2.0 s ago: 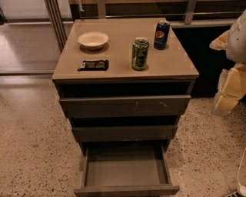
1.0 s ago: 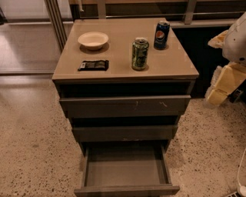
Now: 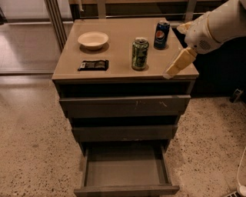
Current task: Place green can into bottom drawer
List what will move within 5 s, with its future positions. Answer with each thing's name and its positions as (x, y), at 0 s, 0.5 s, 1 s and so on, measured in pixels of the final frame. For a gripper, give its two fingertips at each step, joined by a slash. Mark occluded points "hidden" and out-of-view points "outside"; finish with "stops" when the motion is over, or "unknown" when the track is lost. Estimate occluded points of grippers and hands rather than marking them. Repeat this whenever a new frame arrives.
green soda can: (140, 54) (140, 54) (140, 54) (140, 54) (140, 54) (140, 54) (140, 54) (139, 54) (138, 55) (138, 65) (135, 78)
robot gripper: (166, 76)/(178, 28) (153, 69)/(165, 27) (143, 65)/(153, 27) (137, 64)/(147, 27) (136, 64)/(145, 30) (136, 63)/(145, 31) (135, 61)/(143, 36) (134, 60)/(140, 38) (133, 58)/(138, 40) (132, 69)/(137, 48) (130, 83)/(134, 60)

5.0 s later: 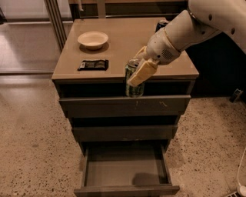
green soda can: (135, 78) (135, 85) (135, 103) (134, 123) (133, 144) (138, 149) (143, 154) (144, 159) (145, 160) (146, 162) (146, 164)
robot gripper: (130, 83)/(134, 60) (130, 90)/(134, 67) (130, 108)/(133, 86) (129, 130)/(131, 108) (128, 151)/(130, 131) (135, 158)/(135, 138) (140, 162)/(139, 143) (141, 166)/(141, 149) (141, 167)/(142, 151) (144, 169)/(144, 153) (143, 170)/(143, 155)

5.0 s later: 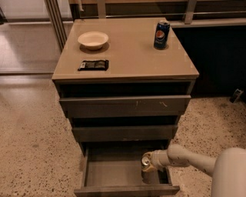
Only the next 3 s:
robot gripper: (143, 170)/(143, 155) (141, 169)/(142, 155) (140, 167)/(141, 154) (139, 167)/(140, 154) stops

